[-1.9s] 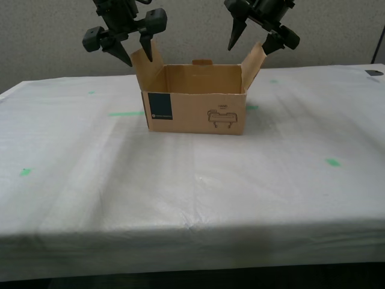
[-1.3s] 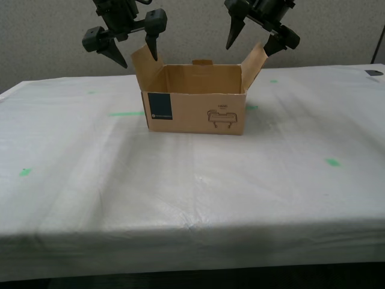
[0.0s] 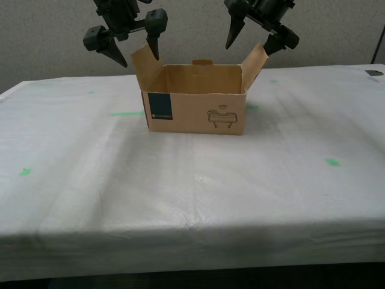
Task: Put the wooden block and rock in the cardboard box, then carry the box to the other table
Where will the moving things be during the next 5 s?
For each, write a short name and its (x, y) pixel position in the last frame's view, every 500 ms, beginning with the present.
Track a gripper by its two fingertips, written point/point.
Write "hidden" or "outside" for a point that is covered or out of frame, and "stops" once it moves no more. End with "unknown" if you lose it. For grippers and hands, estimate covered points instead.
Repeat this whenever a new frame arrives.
left gripper: (126, 67)/(158, 60) (127, 65)/(159, 58) (126, 57)/(158, 49) outside outside (66, 1)/(108, 0) (57, 5)/(100, 1) (64, 2)/(106, 0) (63, 1)/(105, 0) (71, 1)/(112, 0) (77, 16)/(116, 10)
right gripper: (227, 48)/(257, 61) (226, 48)/(257, 60) (228, 37)/(258, 51) (236, 11)/(267, 19) (243, 0)/(274, 6) (250, 0)/(280, 8) (251, 0)/(282, 7) outside outside outside outside

